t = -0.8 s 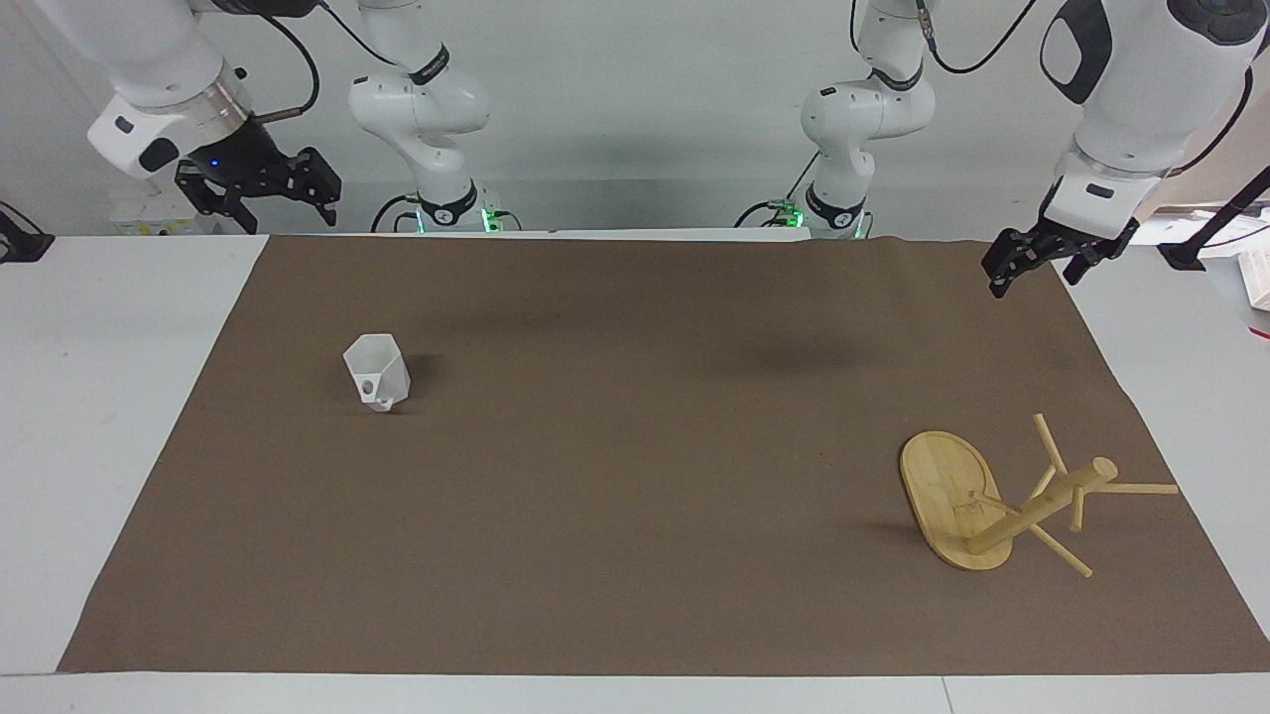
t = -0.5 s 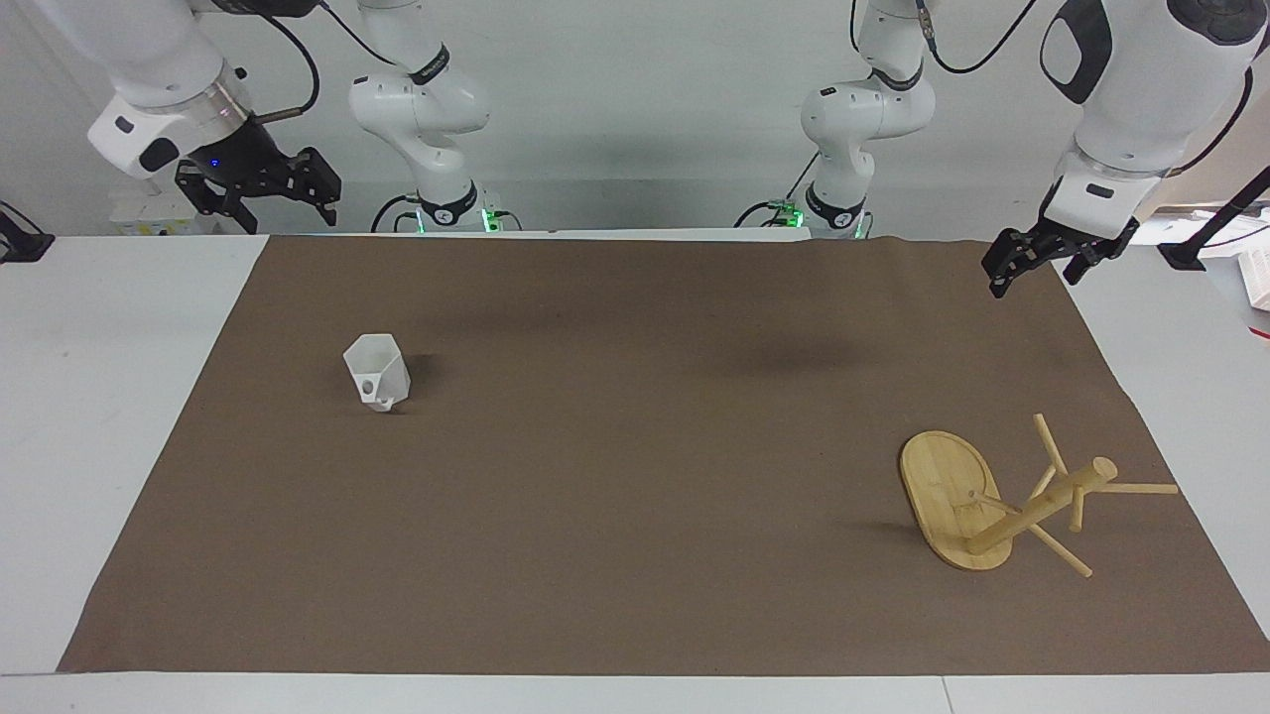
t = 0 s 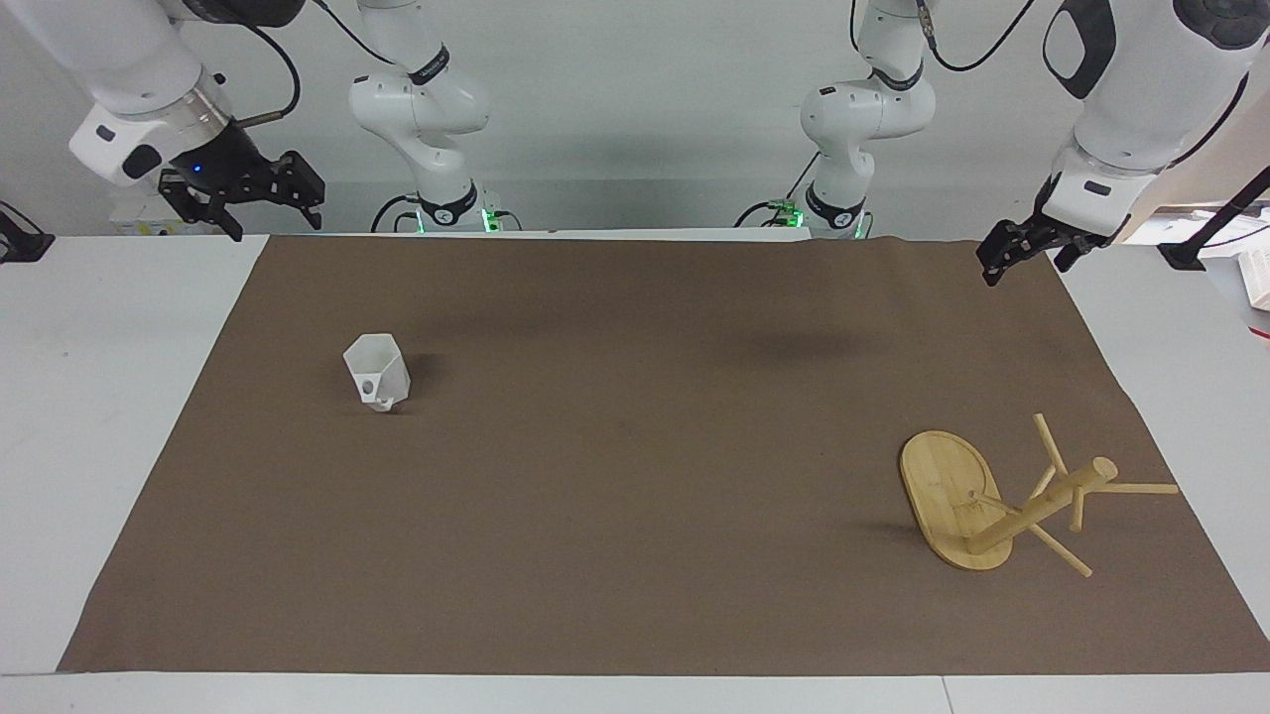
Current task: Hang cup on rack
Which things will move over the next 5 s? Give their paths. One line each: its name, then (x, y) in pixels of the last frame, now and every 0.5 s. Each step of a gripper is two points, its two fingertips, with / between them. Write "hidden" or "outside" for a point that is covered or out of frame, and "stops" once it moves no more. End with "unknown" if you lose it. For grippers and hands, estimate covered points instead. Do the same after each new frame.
white faceted cup: (377, 371) (377, 371) (377, 371) (377, 371) (377, 371) (375, 372) (381, 371) (387, 363) (492, 359) (622, 354) (676, 353)
robot's left gripper: (993, 279)/(1059, 265) (1003, 258)/(1066, 253) (989, 257)/(1054, 254) (990, 258)/(1054, 254) (992, 257)/(1057, 252) (994, 256)/(1059, 251) (994, 256)/(1059, 251) (997, 254)/(1062, 250) (938, 286)/(1003, 279) (778, 304)/(842, 297) (707, 315)/(768, 308)
robot's right gripper: (240, 236)/(313, 224) (207, 306)/(262, 258) (247, 384)/(270, 329) (339, 392)/(349, 348) (356, 398)/(366, 356) (386, 403)/(391, 361) (403, 397)/(406, 355) (410, 389)/(412, 356) (512, 391)/(511, 351) (635, 392)/(640, 349) (680, 390)/(688, 349)

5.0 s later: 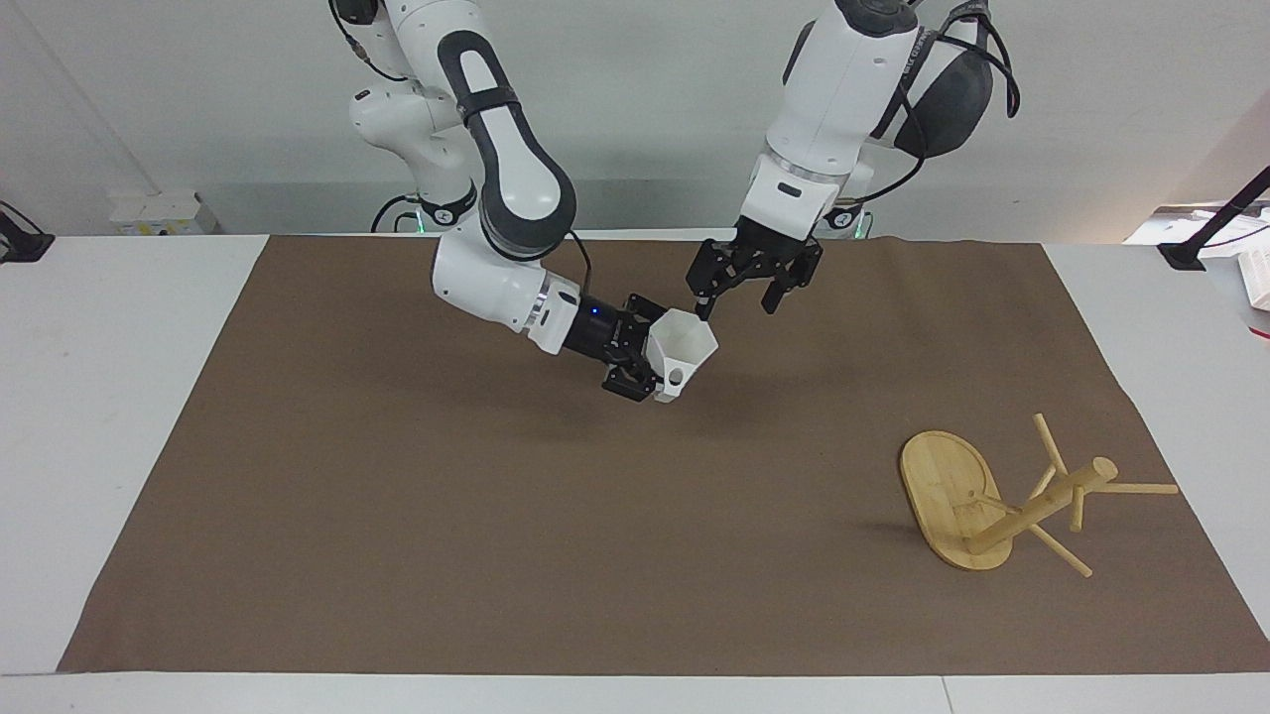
white faceted cup: (679, 353) (682, 353) (683, 353) (684, 356) (747, 395) (853, 451) (911, 480) (940, 490) (967, 494) (980, 521) (977, 511)
robot's left gripper: (705, 317)/(765, 311) (698, 345)/(754, 334) (704, 352)/(718, 349) (709, 352)/(712, 351) (758, 378)/(761, 377) (894, 443)/(895, 442) (930, 464)/(931, 463) (955, 471)/(956, 470) (983, 473)/(983, 471) (1016, 478)/(1027, 463) (995, 388)/(1033, 363)
robot's right gripper: (683, 389)/(691, 348) (687, 388)/(695, 347) (685, 389)/(694, 348) (683, 391)/(693, 347) (632, 392)/(644, 340) (418, 382)/(431, 326) (279, 320)/(327, 269) (219, 248)/(293, 230) (233, 234)/(307, 232) stops

